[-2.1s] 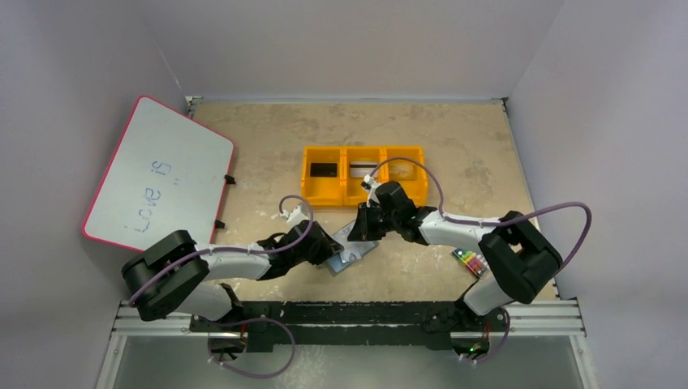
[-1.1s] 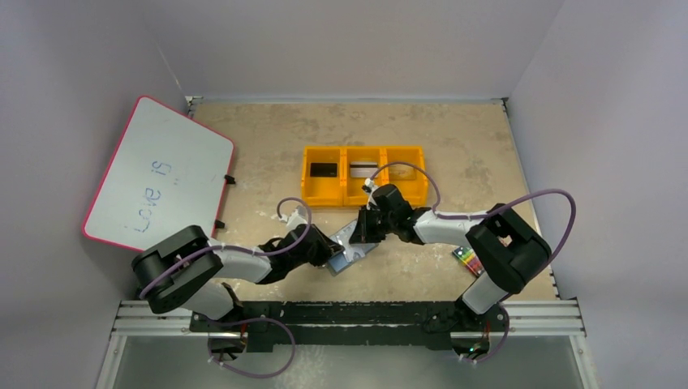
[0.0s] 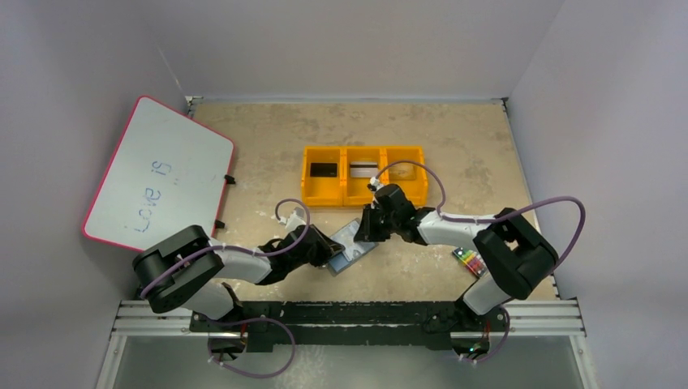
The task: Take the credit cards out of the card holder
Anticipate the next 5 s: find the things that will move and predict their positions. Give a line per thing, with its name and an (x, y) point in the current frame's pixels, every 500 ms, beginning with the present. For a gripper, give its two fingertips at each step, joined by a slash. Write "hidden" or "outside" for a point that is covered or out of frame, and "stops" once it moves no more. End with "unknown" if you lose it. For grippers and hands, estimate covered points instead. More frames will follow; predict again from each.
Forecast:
robot's left gripper: (341, 249)/(343, 247) (340, 248)/(341, 248) (335, 251)/(336, 251) (338, 250)/(338, 250) (337, 251)/(338, 250) (337, 251)/(337, 251) (332, 254)/(333, 253) (328, 255)/(330, 253) (327, 253)/(330, 251) (314, 251)/(317, 249) (312, 249)/(315, 247)
robot's right gripper: (354, 239)/(356, 239) (355, 241)/(355, 241) (354, 242)/(354, 242) (348, 239)/(348, 239) (350, 237)/(350, 237) (351, 238)/(351, 238) (350, 239)/(350, 239) (353, 240)/(354, 240) (347, 244)/(353, 244) (344, 248)/(346, 248) (348, 241)/(351, 241)

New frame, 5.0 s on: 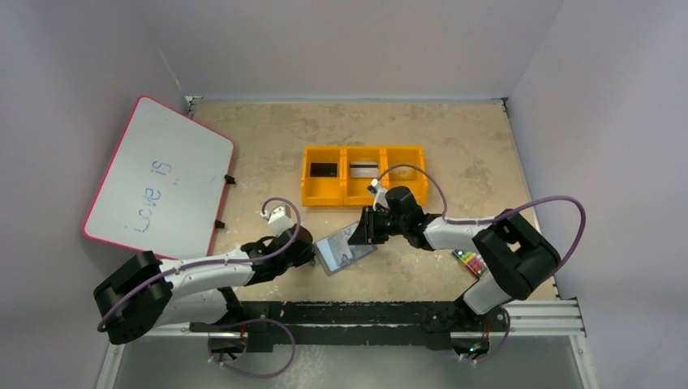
robot's left gripper: (312, 248)/(315, 247) (317, 239)/(320, 238) (321, 236)/(324, 234) (340, 240)/(343, 239) (346, 253)/(349, 250) stops
robot's right gripper: (348, 241)/(351, 241) (347, 241)/(352, 241) (349, 239)/(354, 239) (362, 241)/(366, 242) (362, 238)/(363, 238) (362, 238)/(362, 238) (362, 238)/(362, 238) (361, 239)/(361, 239) (360, 235)/(362, 235) (362, 252)/(367, 252) (358, 245)/(361, 246)

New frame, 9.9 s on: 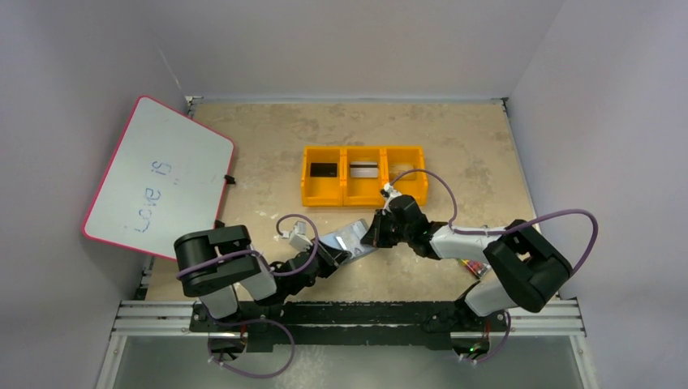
silver credit card: (351, 241) (348, 241) (344, 243) (337, 246) (332, 243) (339, 237) (347, 230) (347, 228) (361, 187) (365, 176) hidden
robot's left gripper: (349, 253)/(351, 252) (347, 253)/(347, 252) (342, 254)/(342, 254) (335, 253)/(335, 253) (328, 249)/(328, 249) (337, 244)/(337, 244) (342, 241)/(343, 241) (340, 241)/(342, 240) (323, 243)/(333, 239) (316, 242)/(328, 238) (309, 242)/(321, 238)
robot's right gripper: (362, 240)/(362, 240) (362, 240)/(362, 240) (362, 239)/(362, 239) (363, 239)/(363, 239) (349, 228)/(358, 228) (343, 231)/(351, 231) (346, 229)/(350, 229) (351, 226)/(351, 226) (364, 187)/(364, 187) (374, 174)/(374, 174) (368, 170)/(368, 170)

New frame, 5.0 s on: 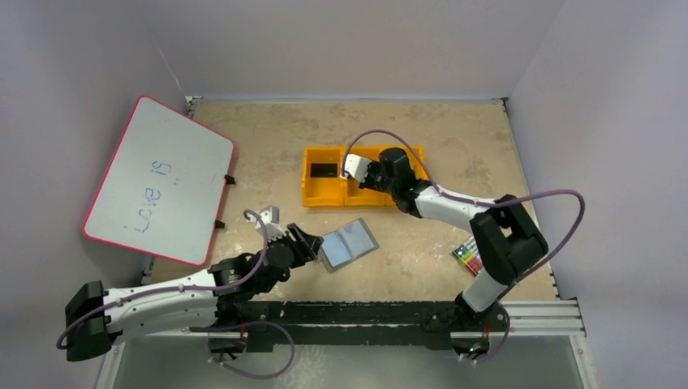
robot's left gripper: (308, 242)/(321, 238) (299, 239)/(312, 234) (295, 239)/(307, 235) (294, 239)/(307, 235) (297, 241)/(310, 237) (303, 243)/(317, 239) (306, 242)/(324, 236) (302, 236)/(320, 227) (305, 236)/(324, 228) (298, 251)/(316, 243) (310, 255)/(327, 249)
robot's right gripper: (368, 170)/(368, 170) (367, 165)/(367, 165) (366, 165)/(366, 165) (365, 168)/(365, 165) (364, 160)/(365, 153) (368, 160)/(382, 150) (374, 220)/(394, 221) (370, 219)/(388, 224) (368, 225)/(384, 227) (361, 237)/(374, 237) (354, 242)/(367, 240)

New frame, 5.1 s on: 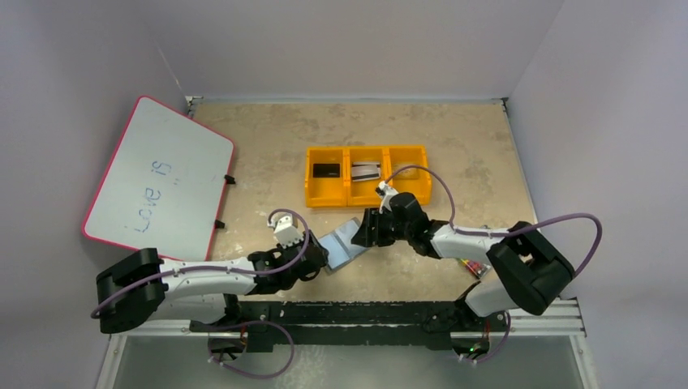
robot's left gripper: (312, 256)/(326, 250) (318, 255)/(321, 254) (315, 252)/(318, 250) (297, 244)/(302, 241) (303, 238)/(309, 235) (342, 229)/(351, 226) (349, 235)/(356, 230) (347, 241)/(354, 237) (350, 241)/(353, 239) (350, 241)/(350, 241) (345, 245)/(345, 244)
robot's right gripper: (352, 241)/(363, 239) (347, 247)/(356, 245) (331, 249)/(339, 246) (322, 259)/(329, 255) (340, 229)/(349, 226) (371, 223)/(377, 223) (365, 230)/(371, 230) (362, 230)/(364, 229) stops

